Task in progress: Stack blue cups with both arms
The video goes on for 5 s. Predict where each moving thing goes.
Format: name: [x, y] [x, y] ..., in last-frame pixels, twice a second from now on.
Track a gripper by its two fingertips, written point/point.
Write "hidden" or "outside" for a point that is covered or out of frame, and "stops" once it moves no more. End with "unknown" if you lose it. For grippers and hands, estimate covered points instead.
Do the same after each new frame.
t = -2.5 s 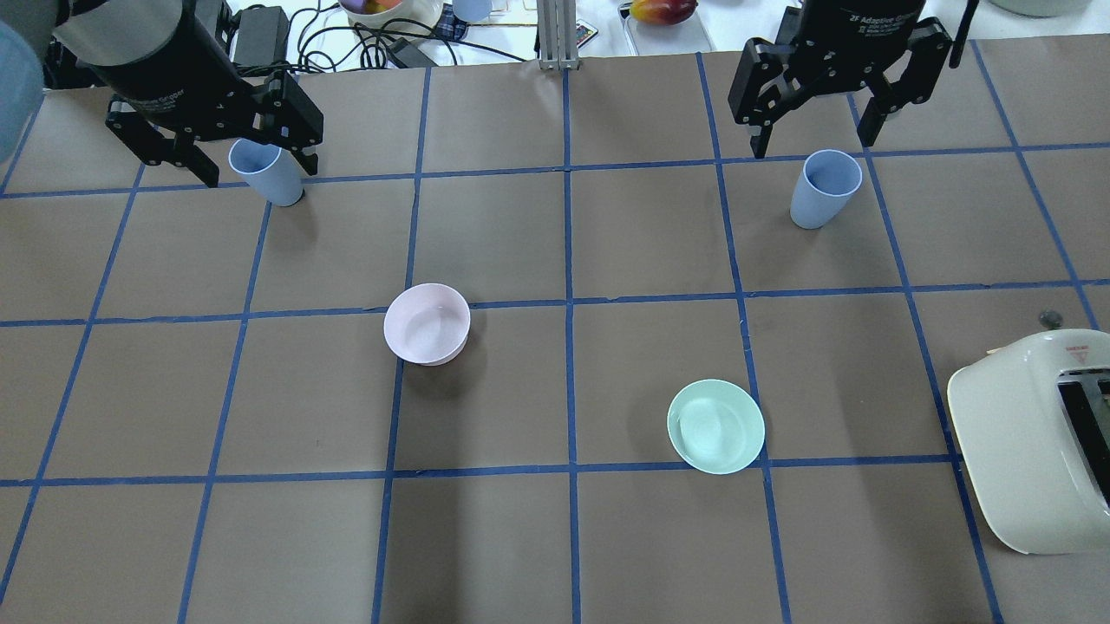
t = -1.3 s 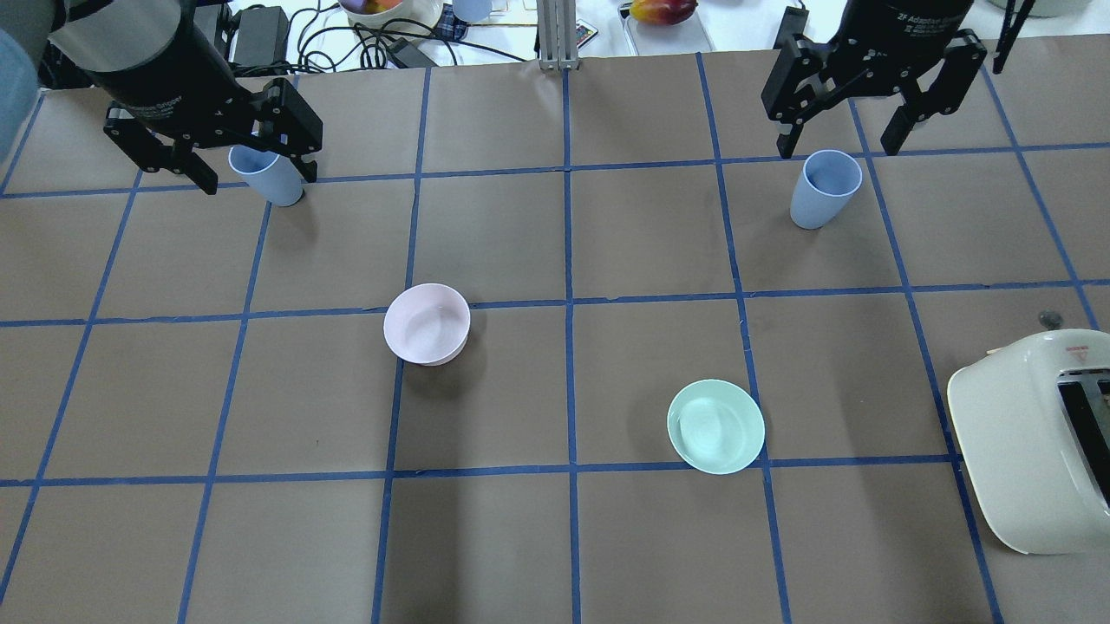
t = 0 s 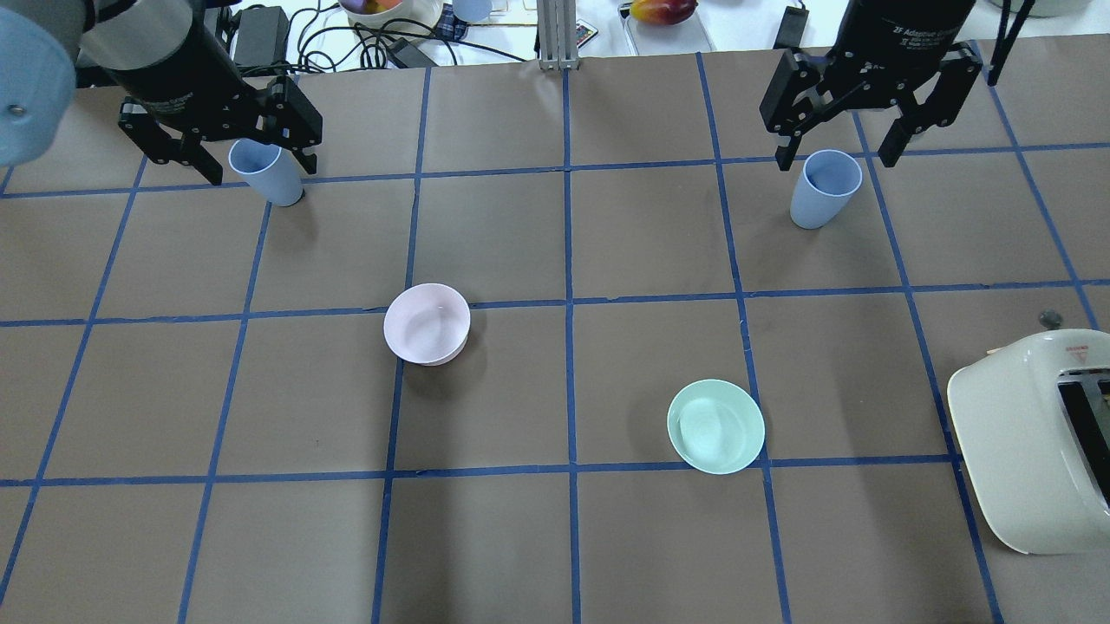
blue cup: [267, 172] [267, 172] [267, 172] [267, 172] [262, 166] [285, 154] [381, 173] [505, 225] [558, 271] [568, 275] [574, 277]
robot's left gripper: [226, 177]/[312, 166] [267, 143]/[333, 145] [256, 138]/[308, 164] [246, 151]/[293, 179] [266, 167]/[280, 176] [291, 149]/[293, 150] [404, 164]/[408, 164] [529, 215]/[532, 215] [584, 257]/[587, 256] [569, 268]/[609, 262] [512, 200]/[583, 183]
robot's right gripper: [785, 164]/[880, 161] [785, 166]/[881, 163] [787, 165]/[882, 162] [786, 164]/[882, 161] [786, 160]/[882, 157] [788, 155]/[883, 152] [791, 155]/[887, 153] [798, 157]/[895, 154] [806, 159]/[904, 156] [819, 149]/[909, 148] [798, 131]/[870, 123]

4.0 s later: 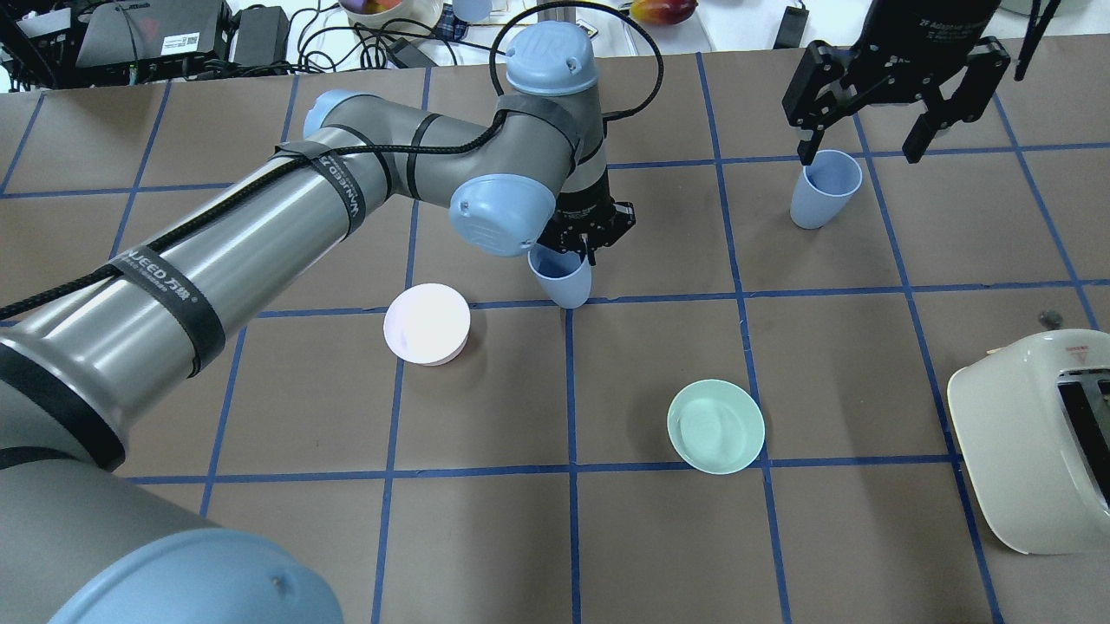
blue cup: [826, 187] [826, 187] [826, 187] [826, 187] [826, 187] [826, 191] [826, 176] [746, 165] [647, 199] [602, 228] [578, 244]
robot's left gripper: [585, 258]/[589, 258] [567, 267]/[610, 260] [506, 196]/[579, 178] [396, 206]/[485, 186] [383, 239]/[468, 220] [343, 244]/[428, 232] [297, 242]/[386, 229] [296, 243]/[385, 230] [293, 242]/[382, 229] [292, 245]/[382, 232] [280, 231]/[370, 224]
robot's right gripper: [807, 159]/[905, 157] [819, 147]/[907, 146] [797, 133]/[869, 124] [789, 165]/[851, 152] [784, 194]/[842, 183] [800, 200]/[824, 196] [813, 169]/[817, 168] [713, 164]/[717, 163] [589, 210]/[593, 210] [555, 239]/[559, 239] [545, 241]/[549, 241]

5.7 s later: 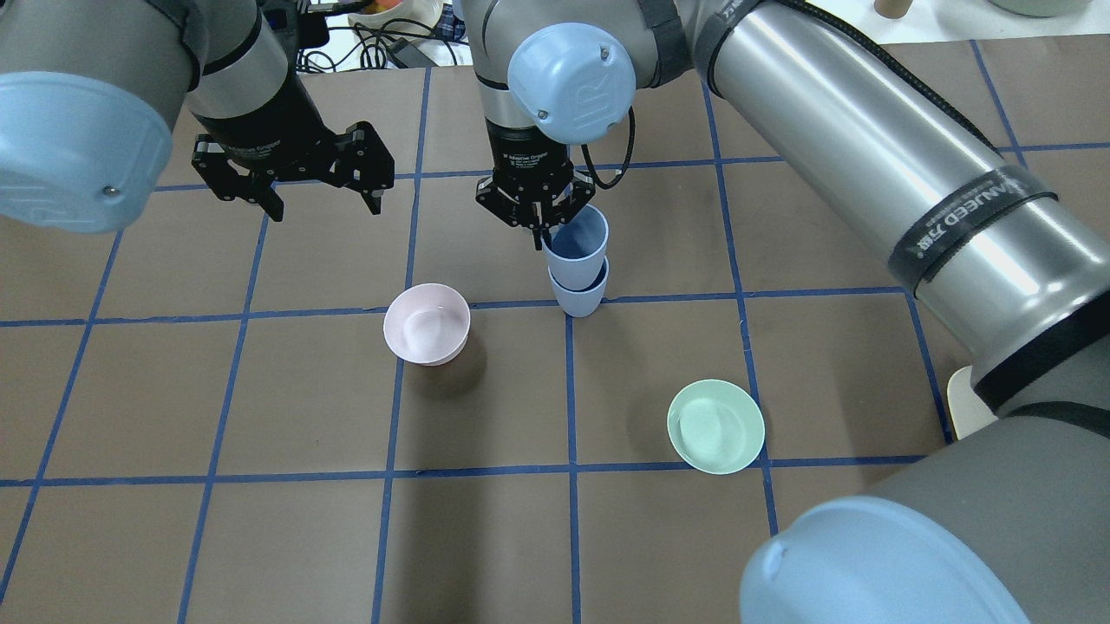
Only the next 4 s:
robot's right gripper: [545, 246]/[548, 245] [545, 245]/[550, 245] [523, 227]/[584, 225] [600, 164]/[680, 163] [734, 145]/[823, 139] [797, 167]/[898, 167] [810, 185]/[913, 183] [802, 189]/[906, 187] [800, 191]/[904, 188]

